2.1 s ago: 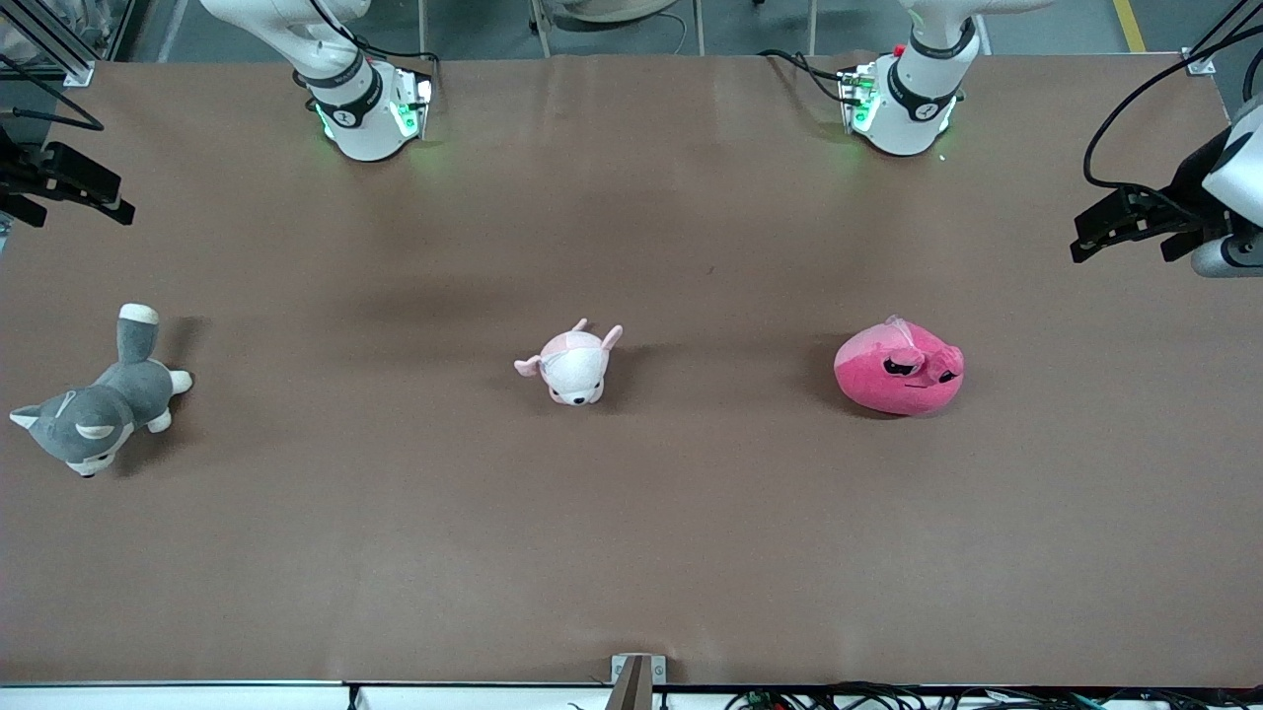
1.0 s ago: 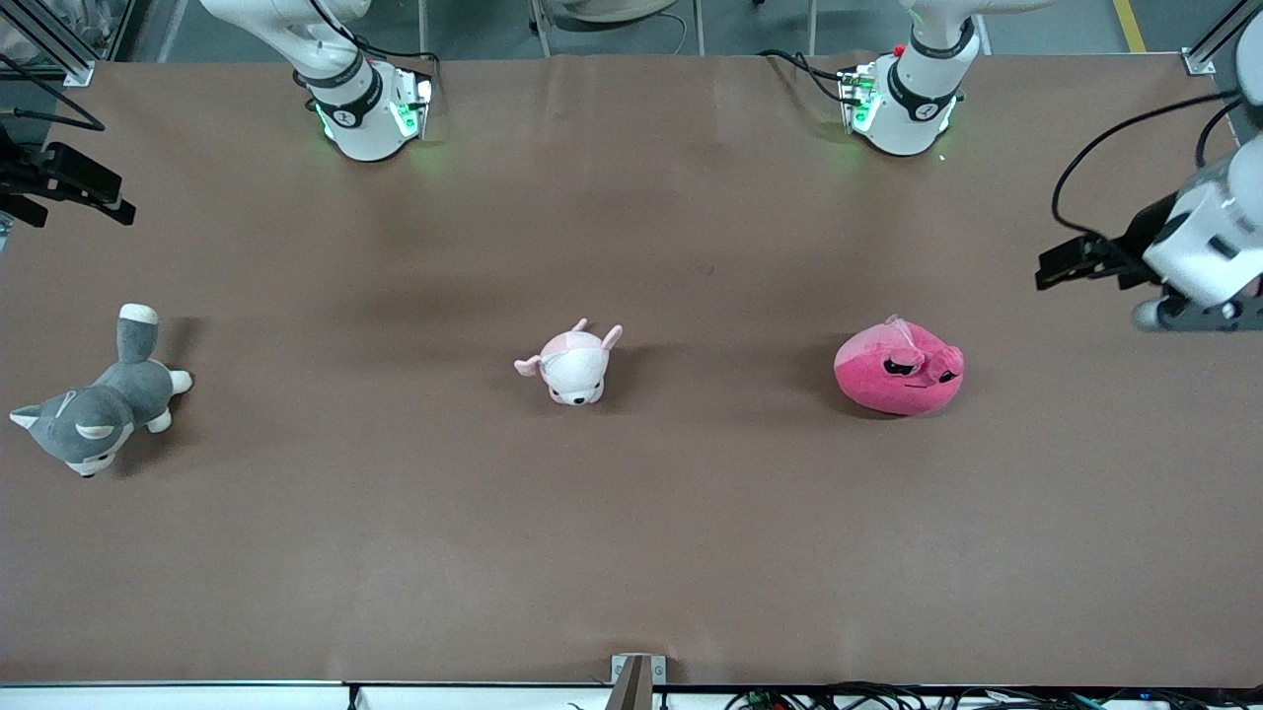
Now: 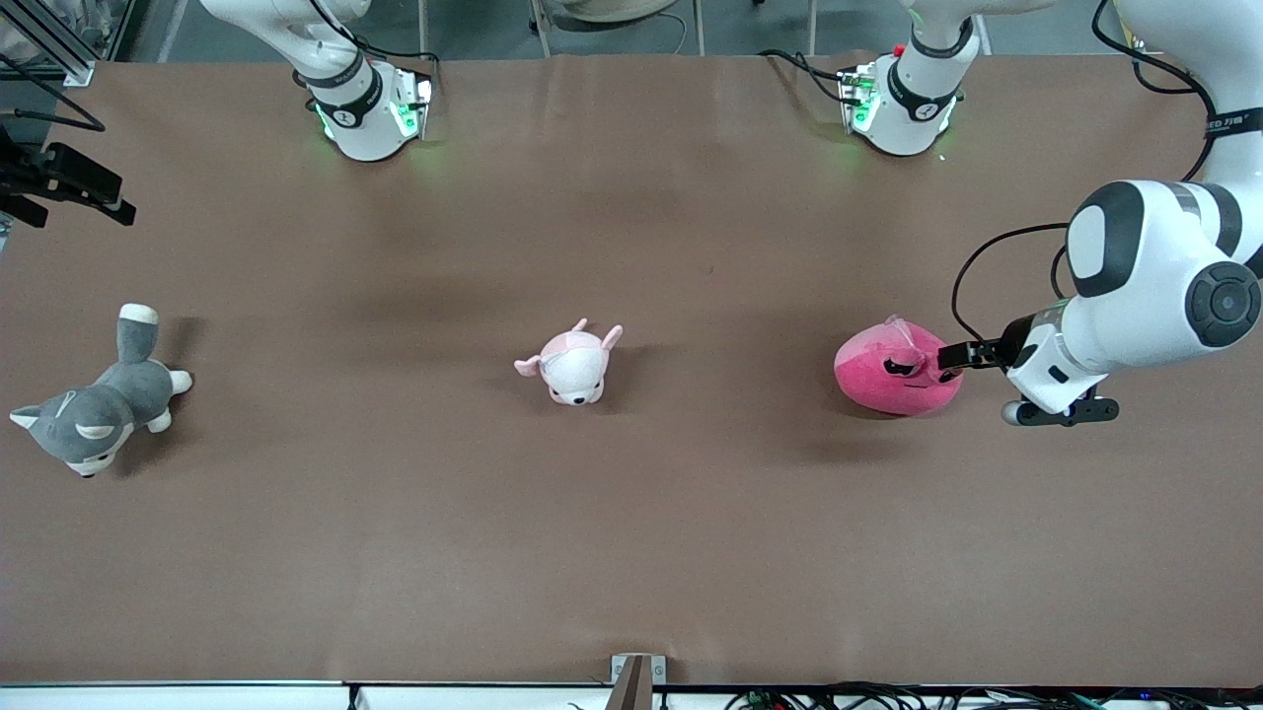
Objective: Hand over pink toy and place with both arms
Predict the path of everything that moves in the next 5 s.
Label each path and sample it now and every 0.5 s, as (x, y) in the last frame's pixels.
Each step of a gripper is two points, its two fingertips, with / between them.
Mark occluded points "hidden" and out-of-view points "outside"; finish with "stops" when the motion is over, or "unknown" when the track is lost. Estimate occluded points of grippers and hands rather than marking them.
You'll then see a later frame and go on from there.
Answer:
round bright pink plush toy: (898, 369) (898, 369) (898, 369) (896, 374) (869, 367) (774, 320) (648, 268) (583, 251) (566, 249) (552, 250) (540, 252)
robot's left gripper: (943, 363)/(1000, 360) (935, 361)/(985, 357) (936, 365)/(964, 363) (934, 365)/(942, 364) (911, 349)/(919, 347) (803, 298)/(812, 296) (659, 222)/(669, 221) (574, 205)/(583, 205) (562, 211)/(571, 210) stops
robot's right gripper: (47, 220)/(129, 217) (47, 220)/(129, 218) (47, 220)/(129, 217) (41, 239)/(122, 239) (44, 282)/(122, 284) (90, 299)/(157, 314) (192, 251)/(242, 289) (300, 217)/(344, 267) (393, 186)/(430, 242) (486, 177)/(515, 232) (505, 194)/(519, 222)

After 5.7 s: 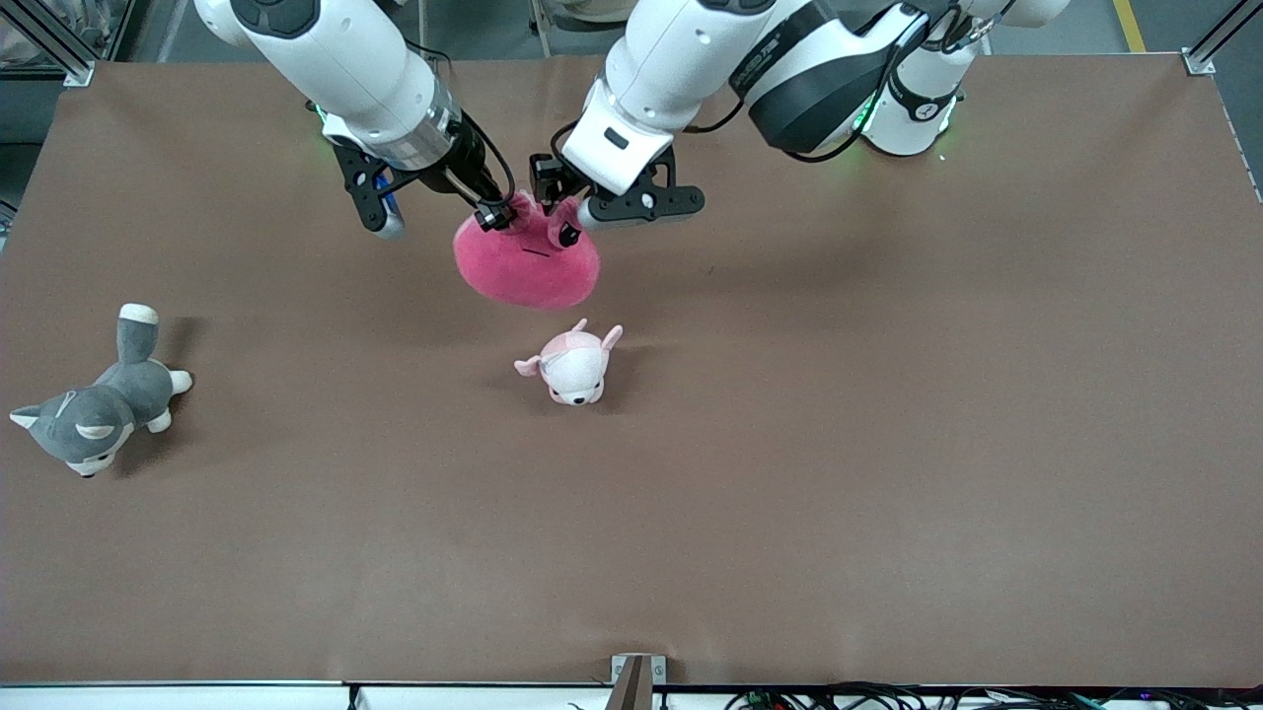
round bright pink plush toy: (525, 254) (468, 286) (333, 330) (347, 343) stops
robot's left gripper: (547, 207)/(582, 204) (652, 201)/(727, 200) (917, 186)/(999, 189) (1081, 212)/(1164, 217) (1077, 208)/(1164, 209) (1083, 212)/(1172, 212) (1107, 227)/(1197, 226) stops
robot's right gripper: (507, 210)/(510, 217) (400, 254)/(404, 261) (270, 318)/(273, 322) (302, 332)/(305, 335) (280, 336)/(306, 357) (181, 354)/(241, 361) (97, 340)/(169, 340) (79, 331)/(153, 330) (70, 294)/(146, 293) (57, 240)/(139, 237) (45, 209)/(129, 207)

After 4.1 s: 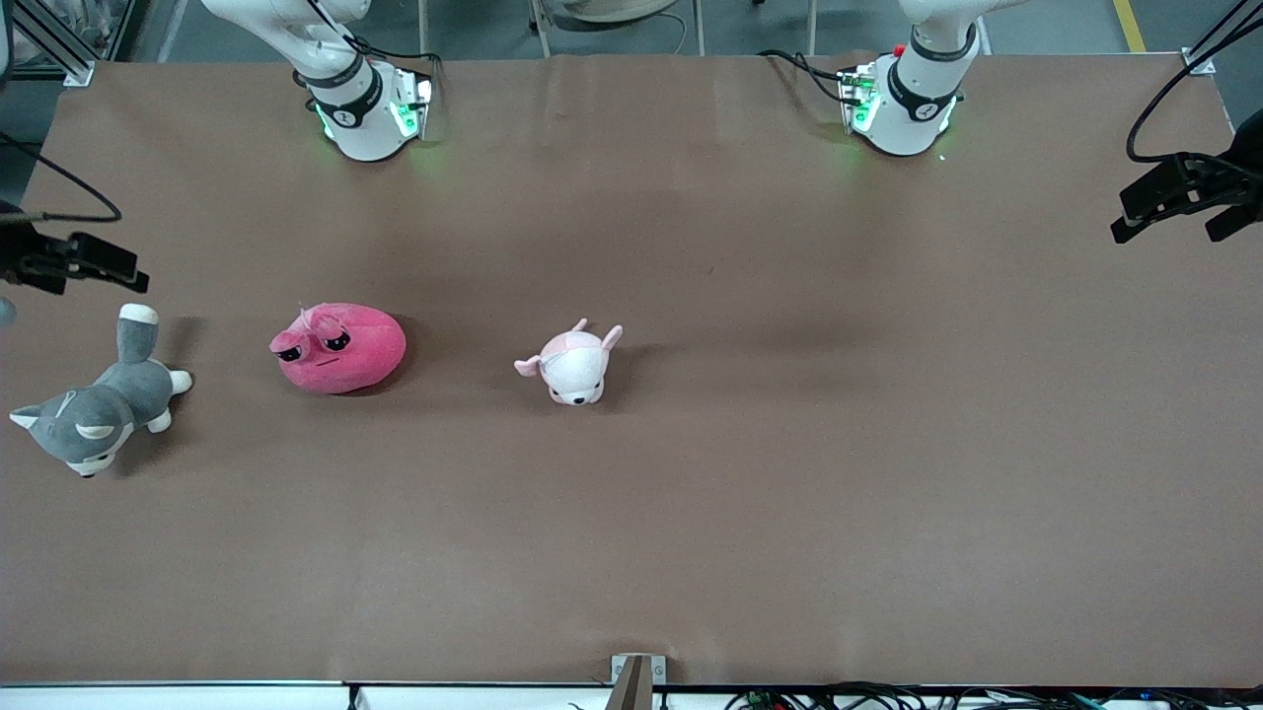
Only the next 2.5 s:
robot's right gripper: (63, 284)/(141, 282) (59, 235)/(141, 232) (44, 208)/(128, 206) (41, 219)/(125, 217) stops

